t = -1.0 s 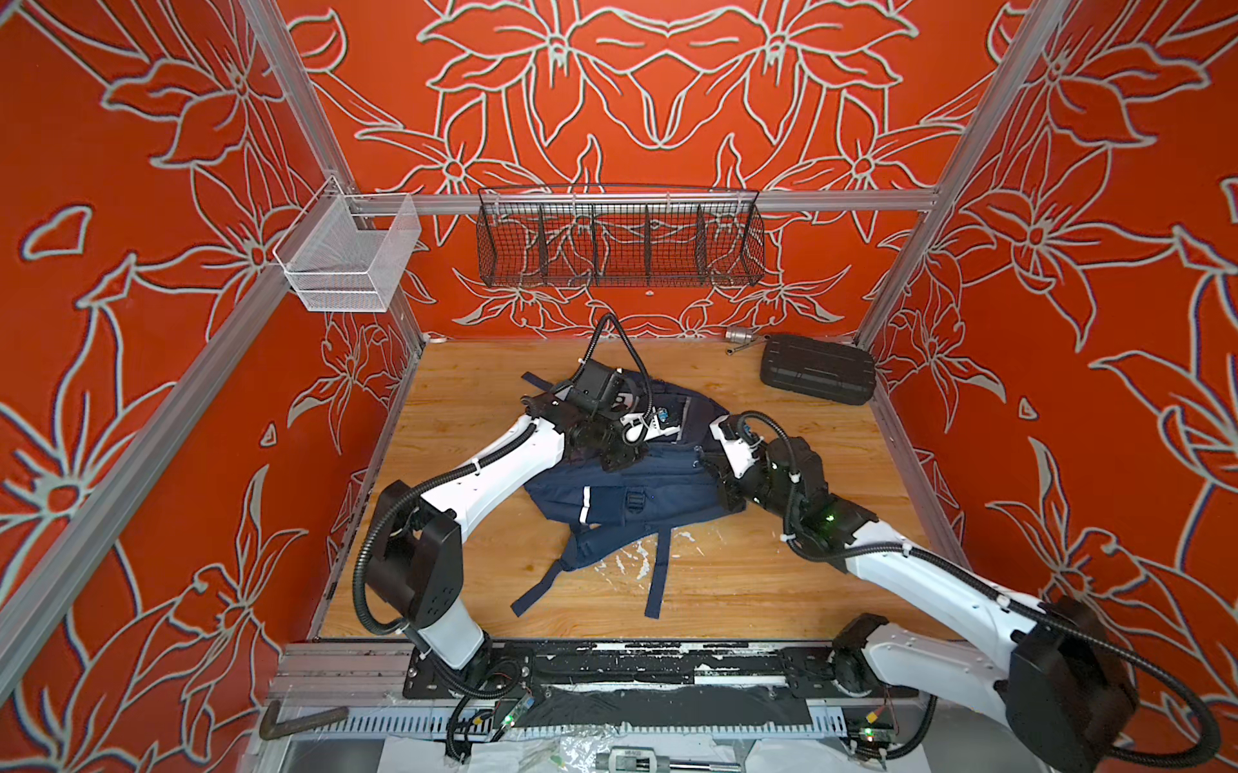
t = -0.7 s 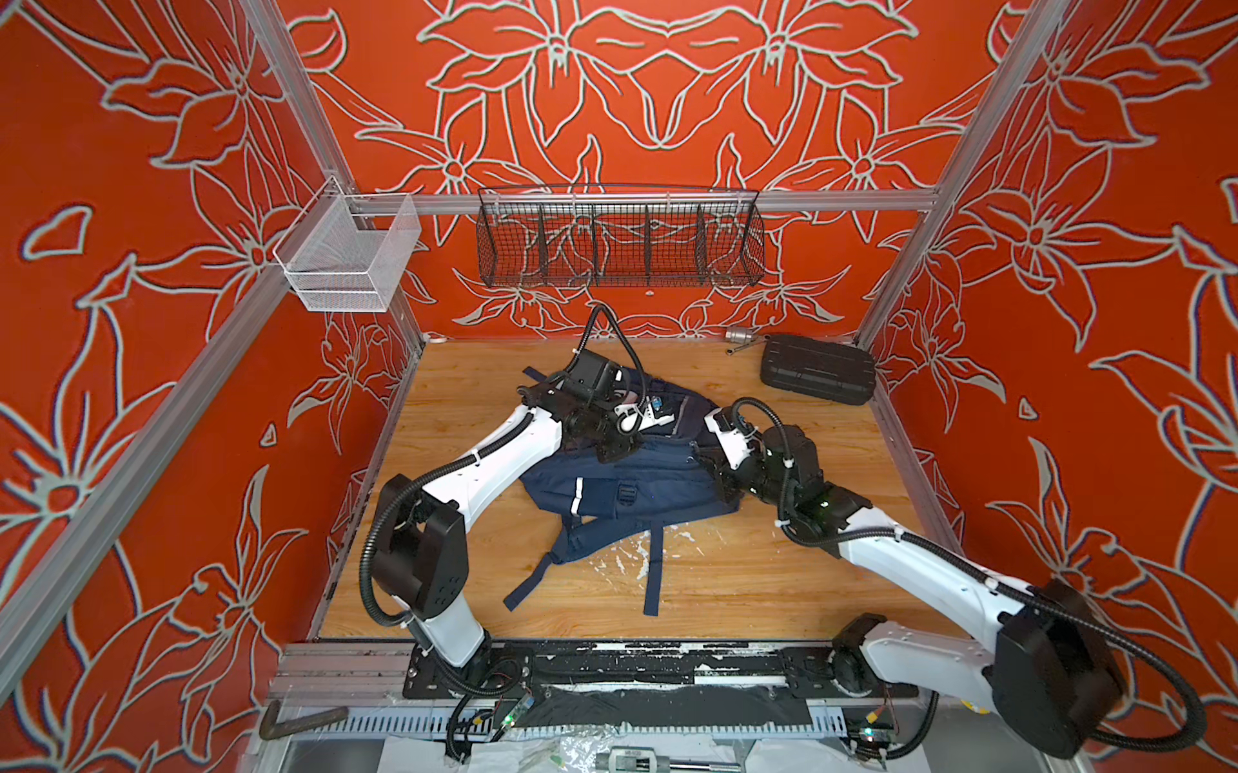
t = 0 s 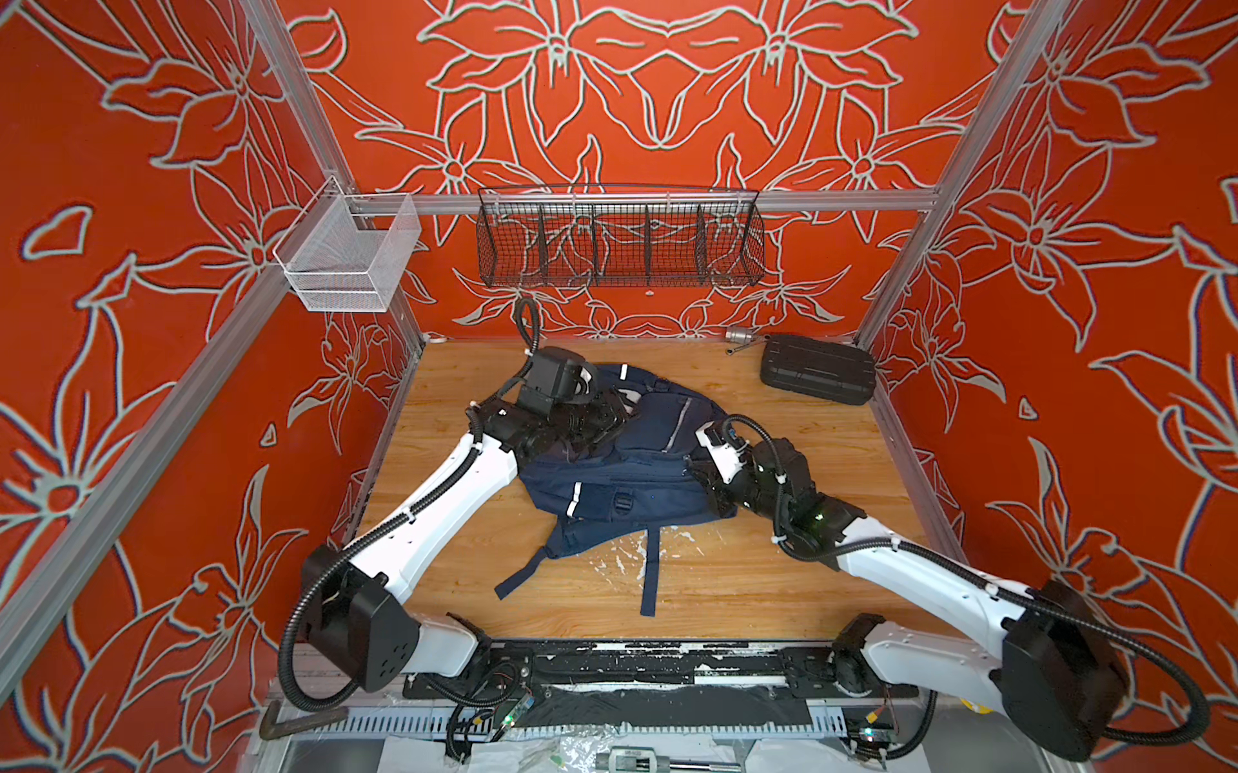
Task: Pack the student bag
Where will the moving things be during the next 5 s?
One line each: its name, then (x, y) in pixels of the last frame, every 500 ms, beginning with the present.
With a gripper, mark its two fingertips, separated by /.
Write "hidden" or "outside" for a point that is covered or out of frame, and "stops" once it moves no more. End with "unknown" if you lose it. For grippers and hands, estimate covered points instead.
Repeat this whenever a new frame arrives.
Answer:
navy blue backpack: (627, 456) (627, 458) (627, 458) (627, 458) (628, 458) (631, 458) (637, 452) (643, 447) stops
left gripper: (619, 427)/(629, 406) (644, 476)/(653, 457) (652, 480)/(660, 463) (651, 489)/(659, 475) (626, 480)/(637, 464) (590, 466)/(606, 446) (602, 468)/(617, 449) (613, 471)/(629, 452) (624, 473)/(639, 455) (631, 474)/(644, 458) (621, 471)/(640, 456)

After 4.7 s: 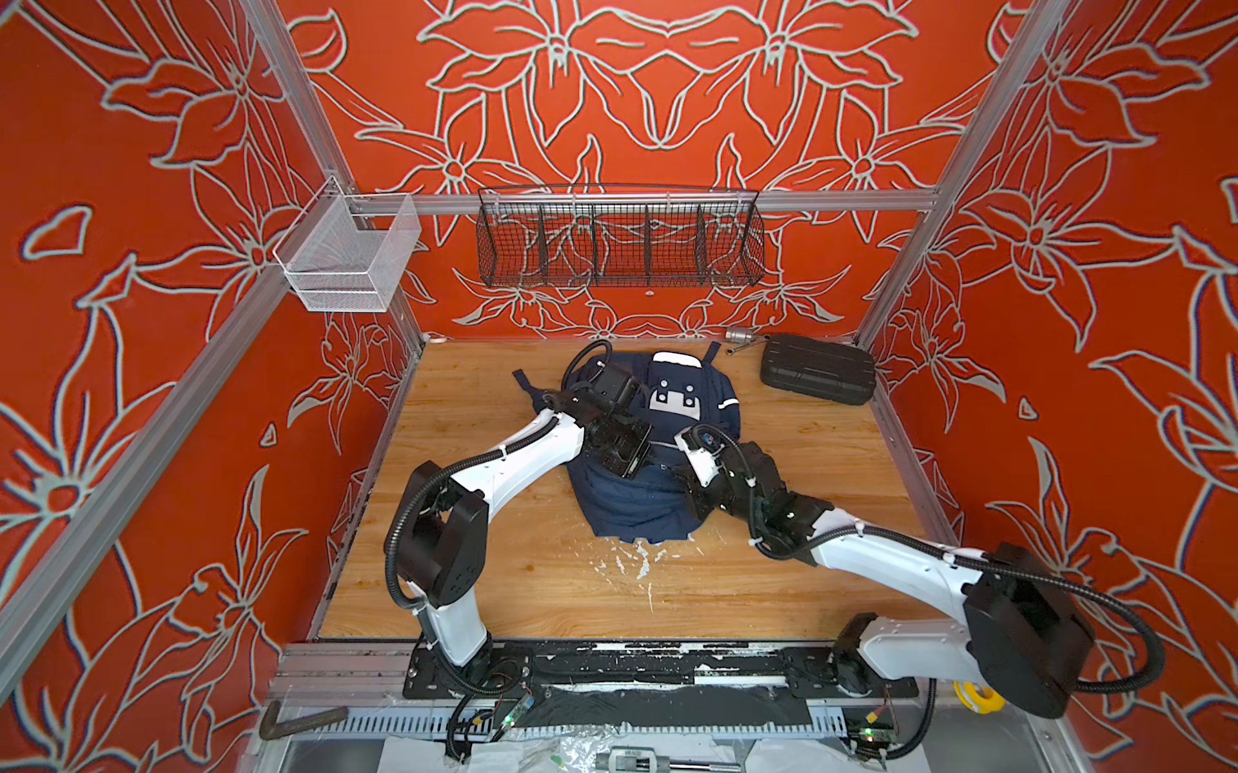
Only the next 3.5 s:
left gripper: (631, 475)/(644, 460) (614, 468)/(637, 453) (597, 467)/(626, 452) (593, 463)/(625, 448) (590, 458)/(621, 448) (547, 477)/(559, 461) (531, 492)/(534, 474) (531, 490)/(531, 473)
right gripper: (669, 473)/(675, 466) (683, 465)/(689, 457) (700, 456)/(706, 448) (703, 448)/(709, 440) (725, 454)/(725, 437) (767, 467)/(768, 449) (775, 481)/(777, 462) (770, 485)/(771, 465)

